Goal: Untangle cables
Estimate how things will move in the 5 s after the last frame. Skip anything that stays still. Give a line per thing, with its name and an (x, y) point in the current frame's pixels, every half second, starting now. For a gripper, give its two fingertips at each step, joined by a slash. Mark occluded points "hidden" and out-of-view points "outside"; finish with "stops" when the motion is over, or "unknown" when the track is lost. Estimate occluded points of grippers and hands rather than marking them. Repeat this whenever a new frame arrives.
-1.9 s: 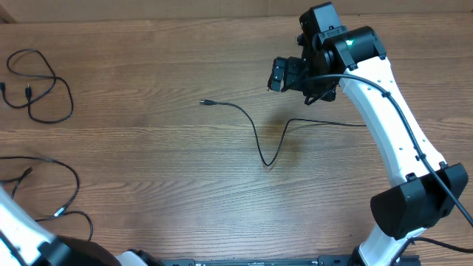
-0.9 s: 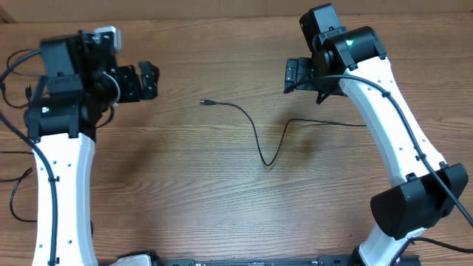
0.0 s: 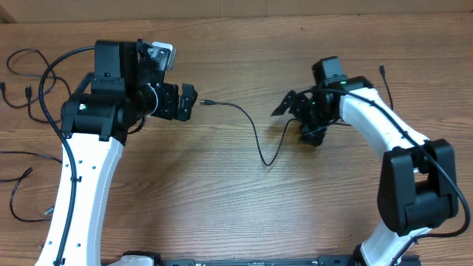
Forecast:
black USB cable: (302, 120) (292, 91) (283, 61) (273, 31) (206, 50) (180, 81) (159, 92) stops
robot's left gripper: (156, 88)/(195, 96) (156, 90)/(195, 98) (153, 89)/(192, 99) (141, 78)/(180, 90) (119, 83)/(159, 86) (120, 87)/(160, 89) (144, 86)/(180, 95) (152, 125)/(184, 129) (148, 115)/(179, 123) (140, 123)/(170, 127) (143, 115)/(172, 121)
robot's right gripper: (273, 116)/(298, 137) (276, 131)/(277, 131) (285, 80)/(285, 80) outside (182, 34)/(182, 34) (158, 57)/(185, 61) (257, 57)/(285, 73) (288, 76)/(318, 89) (265, 97)/(298, 100) (250, 107)/(283, 107) (242, 114)/(275, 114)

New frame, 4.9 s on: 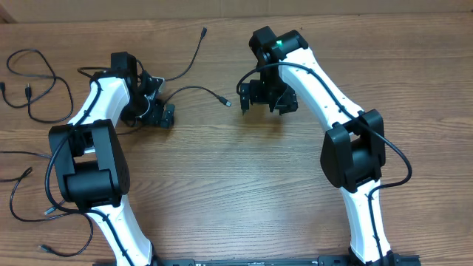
black USB cable: (159, 92) (159, 92) (154, 91) (137, 83) (132, 81) (136, 82) stops
robot's left gripper: (143, 117)/(172, 122) (145, 115)/(171, 121) (149, 113)/(149, 113) (106, 99)/(107, 98) (90, 102)/(120, 92) (132, 88)/(162, 86) (82, 20)/(122, 17) (60, 18)/(121, 23) (37, 125)/(110, 126) (76, 117)/(131, 116) (80, 112)/(133, 111)
robot's right gripper: (245, 112)/(279, 112) (218, 126)/(251, 123) (219, 126)/(252, 122) (219, 126)/(252, 122) (219, 125)/(252, 122) (219, 126)/(252, 122) (212, 92)/(249, 86) (327, 108)/(385, 107) (356, 143)/(408, 145) (354, 119)/(403, 128) (347, 105)/(390, 115)

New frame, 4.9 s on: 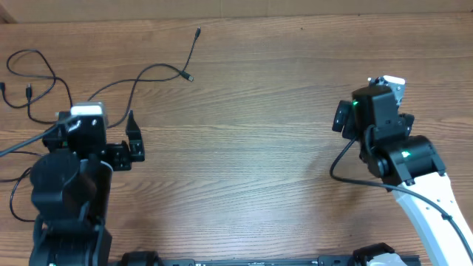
robot's left gripper: (77, 114)/(131, 113) (96, 117)/(143, 117) (108, 119)/(151, 121) (115, 123)/(155, 124) (123, 130)/(160, 132) (128, 136)/(164, 138) (115, 123)/(155, 124) (95, 132)/(143, 131) (108, 177)/(152, 178) stops

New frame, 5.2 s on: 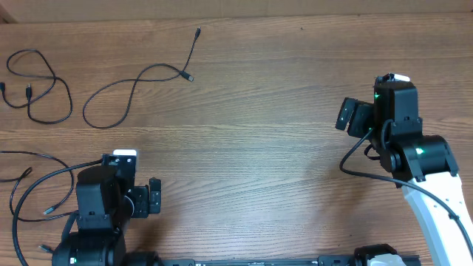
robot's left gripper: (109, 180)/(153, 181) (109, 181)/(153, 182) (109, 181)/(153, 182) (109, 181)/(153, 182) (109, 181)/(153, 182) (109, 181)/(153, 182) (109, 181)/(153, 182) (109, 181)/(153, 182) (104, 147)/(152, 148) (123, 133)/(170, 143) (127, 144)/(172, 153)
robot's right gripper: (345, 105)/(386, 115) (366, 83)/(408, 89) (361, 126)/(399, 128) (358, 138)/(399, 138) (353, 143)/(393, 142) (346, 148)/(384, 147) stops

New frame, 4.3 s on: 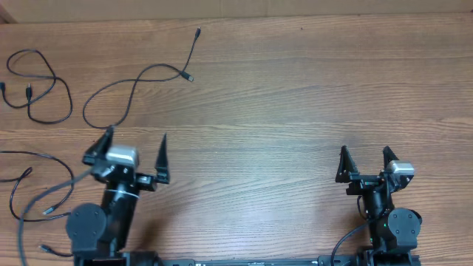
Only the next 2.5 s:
robot's left gripper: (116, 127)/(164, 136) (124, 141)/(169, 150) (133, 147)/(175, 155) (138, 152)/(178, 160) stops

